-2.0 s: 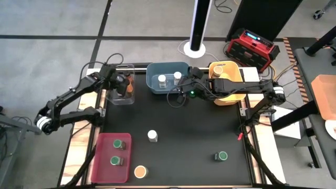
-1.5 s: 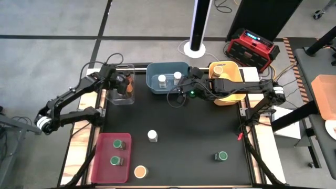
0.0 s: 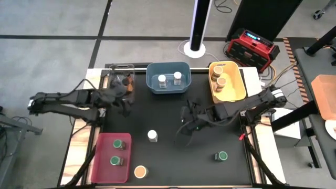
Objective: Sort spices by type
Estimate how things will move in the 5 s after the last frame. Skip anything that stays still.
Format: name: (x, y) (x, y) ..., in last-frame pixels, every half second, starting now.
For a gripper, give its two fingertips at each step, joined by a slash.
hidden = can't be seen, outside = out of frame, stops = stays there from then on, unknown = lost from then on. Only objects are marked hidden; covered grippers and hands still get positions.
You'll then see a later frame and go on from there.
white-capped spice jar: (153, 136) (153, 136) (153, 136) (153, 136) (153, 136) (153, 136) (154, 130) (163, 101) (173, 72) (171, 76) (171, 79)
left gripper: (131, 106)/(132, 96) (131, 114)/(135, 104) (132, 119)/(136, 109) (133, 119)/(137, 109) (136, 120)/(141, 110) (135, 119)/(140, 110) (135, 119)/(139, 109) (135, 117)/(139, 107) (134, 114)/(138, 105) stops
right gripper: (183, 127)/(180, 117) (169, 134)/(166, 122) (159, 139)/(157, 126) (156, 142)/(154, 129) (153, 143)/(151, 131) (151, 142)/(149, 132) (152, 135)/(151, 128) (161, 106)/(161, 99) (170, 77)/(171, 70) (169, 81)/(169, 74) (168, 84)/(168, 77)

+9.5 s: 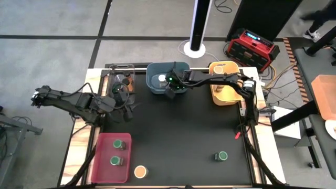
right gripper: (168, 87)/(167, 79) (168, 87)/(167, 79) (171, 88)/(170, 77) (177, 81)/(172, 75) (180, 81)/(173, 76) stops

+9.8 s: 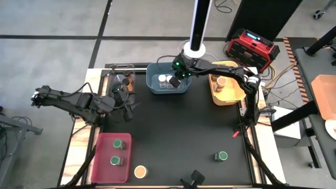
right gripper: (179, 86)/(173, 81) (175, 87)/(174, 79) (175, 87)/(174, 79) (175, 87)/(174, 79) (175, 87)/(174, 79) (175, 87)/(174, 79) (176, 87)/(175, 79) (174, 88)/(173, 78) (170, 87)/(169, 78) stops

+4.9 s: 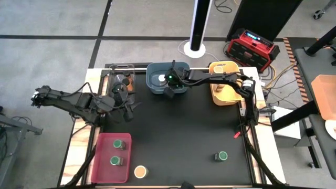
left gripper: (136, 112)/(142, 102) (136, 112)/(142, 102) (137, 116)/(143, 106) (139, 120)/(144, 111) (140, 125)/(146, 115) (143, 127)/(149, 118) stops
right gripper: (168, 87)/(167, 79) (168, 87)/(167, 79) (175, 99)/(173, 90) (184, 114)/(181, 104) (192, 129)/(188, 119) (214, 144)/(206, 137) (221, 156)/(212, 149) (222, 160)/(212, 153) (221, 162)/(212, 154) (221, 162)/(213, 155) (221, 161)/(215, 155)

